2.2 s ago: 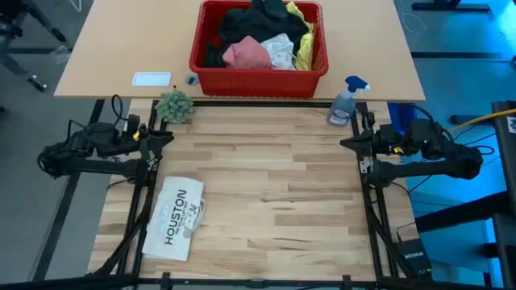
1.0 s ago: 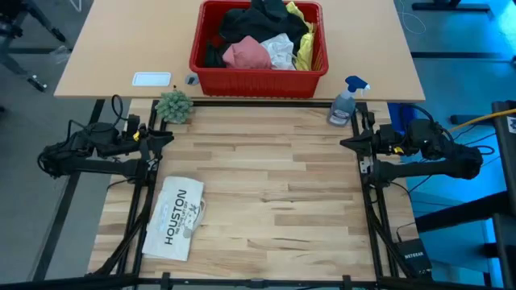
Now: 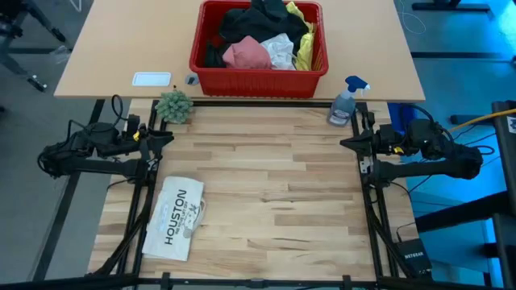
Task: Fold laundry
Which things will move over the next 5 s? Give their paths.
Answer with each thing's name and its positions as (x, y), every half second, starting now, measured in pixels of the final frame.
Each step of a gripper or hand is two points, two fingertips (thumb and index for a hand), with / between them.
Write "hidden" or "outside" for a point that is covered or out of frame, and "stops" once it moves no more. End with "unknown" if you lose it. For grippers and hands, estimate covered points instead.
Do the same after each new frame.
hand on the left: outside outside outside outside outside outside outside outside (160, 257)/(159, 238) (160, 260)/(157, 242) (159, 277)/(155, 263)
hand on the right: outside outside outside outside outside outside outside outside (337, 247)/(345, 229) (330, 240)/(337, 222) (318, 263)/(324, 246)
robot's left gripper: (174, 134)/(175, 138) (174, 134)/(175, 138) (166, 117)/(168, 116) (166, 116)/(168, 116) (185, 116)/(190, 124) (184, 81)/(192, 91) (196, 66)/(202, 78) (208, 60)/(213, 72) (212, 57)/(216, 68) (212, 59)/(218, 70) (216, 64)/(222, 75)
robot's right gripper: (338, 144)/(338, 144) (338, 144)/(338, 144) (350, 125)/(350, 125) (368, 108)/(368, 108) (325, 95)/(325, 95) (310, 78)/(311, 77) (311, 67)/(317, 56) (304, 64)/(309, 53) (296, 67)/(300, 57) (294, 68)/(297, 58) (282, 71)/(285, 62)

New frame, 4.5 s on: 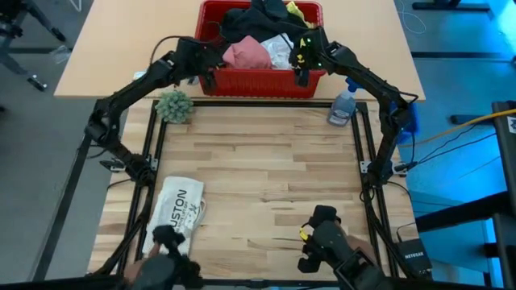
red plastic laundry basket: (259, 48) (259, 48) (259, 48) (259, 48) (260, 48) (260, 49) (262, 50) (263, 53) (264, 59) (263, 61) (259, 71)
black drawstring shorts: (264, 23) (264, 23) (264, 23) (264, 23) (264, 23) (264, 24) (266, 24) (269, 27) (269, 32) (269, 34) (265, 44)
yellow shirt: (301, 39) (301, 39) (301, 39) (301, 39) (302, 39) (302, 39) (304, 41) (307, 45) (307, 50) (306, 52) (303, 60)
white cloth: (278, 53) (278, 53) (278, 53) (278, 53) (278, 53) (279, 54) (281, 56) (283, 59) (282, 66) (281, 68) (278, 77)
dark denim jeans: (245, 43) (245, 43) (245, 43) (245, 43) (246, 43) (246, 44) (248, 45) (250, 48) (249, 54) (249, 57) (245, 68)
pink garment: (247, 56) (247, 56) (247, 56) (247, 56) (247, 56) (247, 56) (249, 56) (250, 58) (248, 65) (248, 67) (246, 79)
hand on the left: (160, 260)/(157, 242) (159, 277)/(155, 263) (159, 288)/(153, 275) outside outside outside outside (160, 288)/(153, 280) (162, 267)/(158, 251) (164, 265)/(160, 249) outside
hand on the right: (330, 240)/(337, 222) (318, 263)/(324, 246) (310, 278)/(317, 261) (309, 276)/(316, 259) (309, 261)/(316, 243) (311, 243)/(318, 225) (311, 248)/(319, 233) (311, 257)/(321, 246) (308, 267)/(318, 257) (308, 270)/(318, 260) (304, 283)/(314, 274)
robot's left gripper: (212, 59)/(218, 70) (216, 64)/(222, 75) (212, 66)/(220, 76) (212, 67)/(220, 76) (215, 71)/(221, 82) (221, 79)/(226, 91) (221, 79)/(226, 91) (219, 74)/(224, 87) (214, 70)/(218, 82) (212, 76)/(214, 83) (213, 99)/(213, 103)
robot's right gripper: (294, 68)/(297, 58) (282, 71)/(285, 62) (276, 82)/(279, 71) (277, 79)/(280, 68) (278, 71)/(281, 60) (283, 77)/(285, 67) (284, 76)/(285, 72) (284, 80)/(284, 76) (281, 90)/(282, 86) (280, 91)/(281, 87) (283, 103)/(283, 100)

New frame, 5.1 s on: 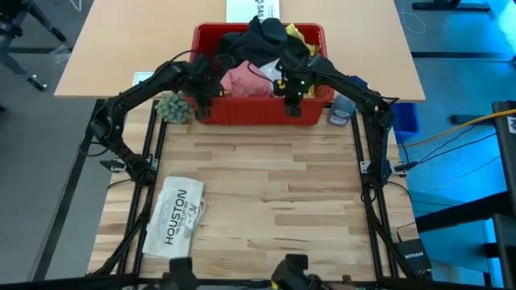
red plastic laundry basket: (258, 73) (260, 88) (260, 96) stops
black drawstring shorts: (264, 46) (263, 58) (263, 68) (263, 68) (263, 69) (264, 68) (269, 73) (304, 137) (314, 184) (298, 193) (298, 193)
yellow shirt: (302, 62) (304, 76) (305, 89) (305, 89) (305, 89) (305, 89) (304, 91) (302, 91) stops
white cloth: (277, 80) (279, 96) (281, 104) (281, 104) (281, 104) (282, 103) (286, 110) (280, 120) (275, 124) stops
dark denim jeans: (244, 71) (245, 86) (247, 97) stops
pink garment: (245, 82) (246, 98) (247, 111) (247, 111) (247, 111) (247, 111) (247, 116) (246, 127) (246, 133) stops
hand on the right: (303, 287)/(313, 278) outside outside (301, 288)/(310, 275) (304, 255)/(313, 238) (300, 253)/(312, 229) outside outside outside outside (321, 269)/(337, 249)
robot's left gripper: (214, 105)/(214, 109) (213, 127)/(213, 131) (213, 136)/(213, 143) (216, 122)/(217, 130) (215, 75)/(220, 86) (212, 74)/(217, 84) (209, 70)/(214, 79) (221, 77)/(225, 86) (225, 82)/(230, 91) (224, 89)/(228, 98) (223, 87)/(227, 97)
robot's right gripper: (284, 108)/(285, 105) (288, 128)/(288, 124) (288, 143)/(289, 133) (283, 116)/(284, 106) (272, 66)/(277, 56) (276, 66)/(278, 65) (284, 34)/(284, 34) (344, 110)/(344, 110) (315, 130)/(313, 125) (282, 99)/(289, 88) (302, 83)/(310, 77)

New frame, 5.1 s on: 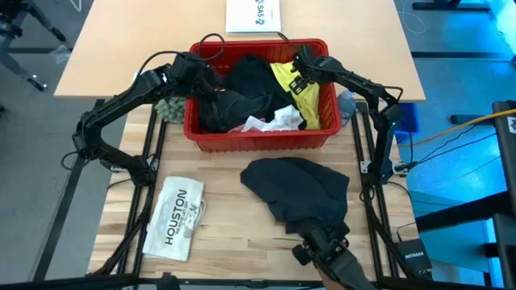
yellow shirt: (300, 91) (300, 91) (300, 91) (300, 91) (300, 91) (301, 90) (309, 106) (320, 134) (339, 164) (363, 193) (298, 184)
hand on the right: (319, 267)/(336, 245) (314, 276)/(328, 258) outside outside (318, 255)/(332, 238) (317, 263)/(331, 244) outside outside outside outside outside
robot's right gripper: (303, 84)/(311, 77) (292, 86)/(292, 86) (301, 75)/(301, 75) (298, 89)/(299, 77) (298, 98)/(300, 88) (304, 96)/(304, 95) (295, 74)/(295, 74) (313, 126)/(313, 126) (361, 180)/(360, 180) (379, 154)/(379, 154) (291, 128)/(291, 127)

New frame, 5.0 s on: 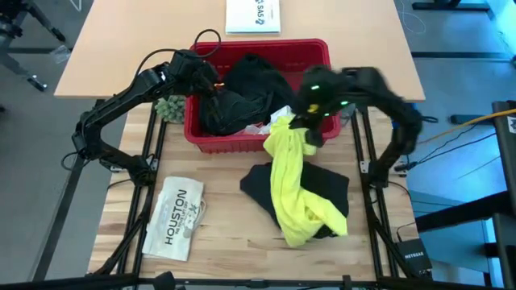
yellow shirt: (298, 184) (298, 196) stops
white cloth: (277, 123) (277, 123) (278, 125) (278, 125) (276, 118) (285, 155) (289, 145) (285, 162) (283, 175) stops
robot's left gripper: (221, 83)/(226, 92) (220, 86)/(224, 94) (223, 92)/(227, 100) (225, 94)/(228, 103) (225, 93)/(229, 103) (226, 93)/(229, 102) (225, 94)/(228, 103) (224, 97)/(227, 106) (227, 99)/(229, 109) (218, 91)/(221, 101) (215, 87)/(218, 97)
robot's right gripper: (291, 128)/(291, 127) (277, 140)/(275, 133) (282, 106)/(283, 100) (286, 128)/(289, 123) (282, 107)/(282, 107) (301, 133)/(301, 133) (298, 153)/(296, 147) (296, 149)/(294, 141) (259, 96)/(260, 88) (252, 108)/(255, 99) (248, 89)/(248, 89)

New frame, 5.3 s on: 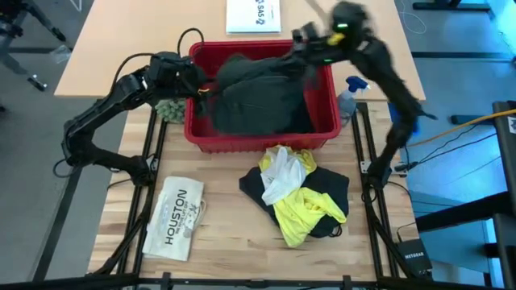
dark denim jeans: (261, 97) (275, 141) (277, 181) (271, 186) (267, 188) (267, 188) (267, 188) (260, 184) (257, 203) (254, 210) (250, 211)
robot's left gripper: (213, 80)/(217, 90) (220, 80)/(224, 89) (223, 89)/(227, 99) (215, 106)/(216, 116) (206, 107)/(207, 117) (206, 124)/(207, 134) (204, 127)/(204, 137) (204, 123)/(205, 133) stops
robot's right gripper: (275, 67)/(275, 66) (329, 121)/(329, 121) (266, 176)/(266, 176) (241, 171)/(238, 163) (293, 114)/(299, 105) (306, 120)/(312, 114) (305, 138)/(309, 133) (292, 121)/(293, 121) (287, 173)/(287, 173) (267, 186)/(267, 186) (246, 178)/(245, 173)

